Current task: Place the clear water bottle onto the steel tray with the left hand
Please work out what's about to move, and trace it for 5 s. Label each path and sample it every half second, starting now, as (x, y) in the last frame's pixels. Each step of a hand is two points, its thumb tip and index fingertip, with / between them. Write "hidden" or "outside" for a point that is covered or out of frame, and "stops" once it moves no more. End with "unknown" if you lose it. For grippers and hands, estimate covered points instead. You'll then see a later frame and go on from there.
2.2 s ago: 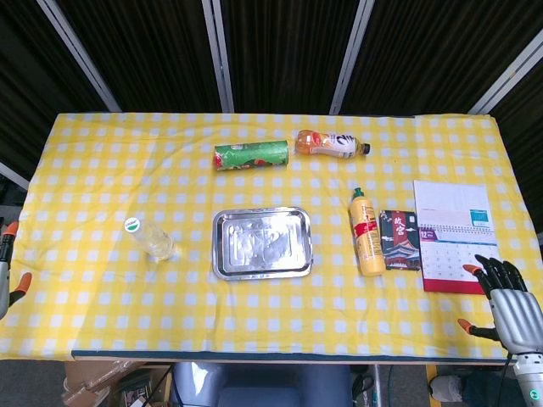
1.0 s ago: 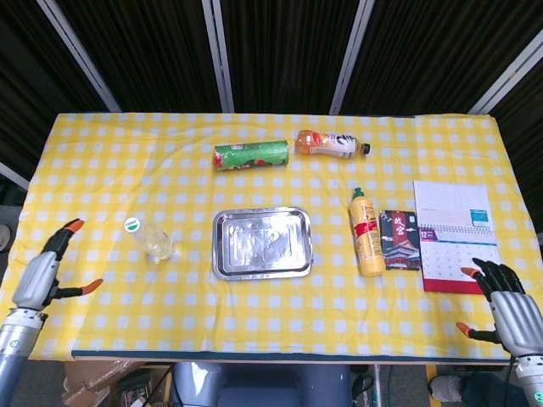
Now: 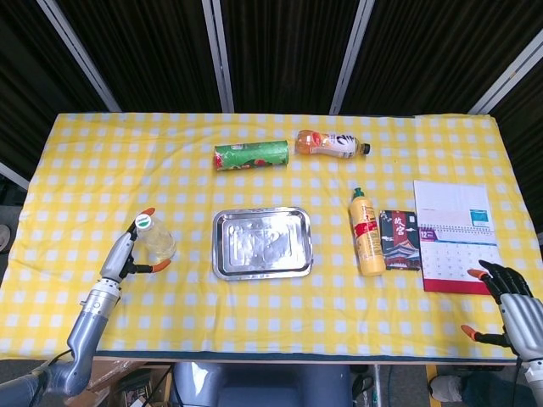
clear water bottle: (156, 237) (160, 228) (154, 227) hidden hidden (88, 217) (149, 210) (50, 202) (104, 208) (165, 209) (167, 200)
left hand: (170, 261)/(154, 209) (175, 242)/(166, 212) (172, 244)/(170, 214) outside outside (110, 230)/(104, 199) (172, 227)/(168, 195) (77, 215)/(67, 186) (126, 222)/(119, 194) (187, 226)/(184, 195) (194, 219)/(191, 183)
right hand: (462, 326)/(467, 270) (465, 327)/(471, 273) (460, 328)/(465, 274) (454, 330)/(457, 276) (449, 331)/(451, 277) (449, 330)/(452, 276) (451, 331)/(453, 276) (446, 333)/(447, 278) (449, 333)/(451, 278) stops

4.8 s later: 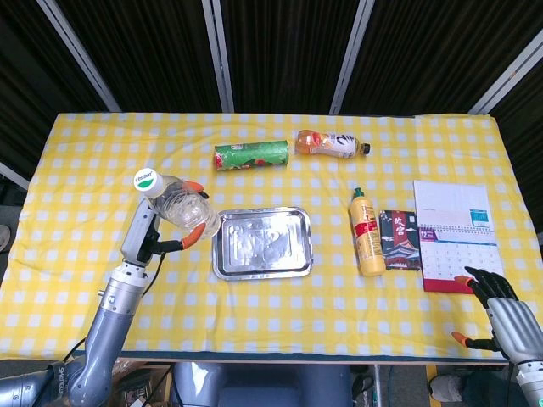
clear water bottle: (178, 204) (149, 194) (128, 196) (154, 198) (129, 196) (124, 202) (211, 207) (260, 228) (265, 234) (264, 239) (259, 238)
left hand: (204, 224)/(203, 187) (179, 213)/(174, 176) (155, 214)/(148, 182) (188, 220)/(184, 177) (158, 214)/(151, 181) (147, 218)/(140, 192) (227, 223)/(220, 197) (270, 240)/(261, 213) (275, 246)/(269, 218) (273, 252)/(268, 215) (251, 252)/(248, 208)
right hand: (452, 332)/(455, 278) (448, 333)/(450, 279) (448, 334)/(449, 279) (446, 334)/(447, 280) (446, 336)/(447, 281) (445, 337)/(445, 282) (446, 335)/(447, 281) (451, 332)/(452, 278) (455, 332)/(457, 277) (453, 333)/(456, 279) (450, 334)/(452, 280)

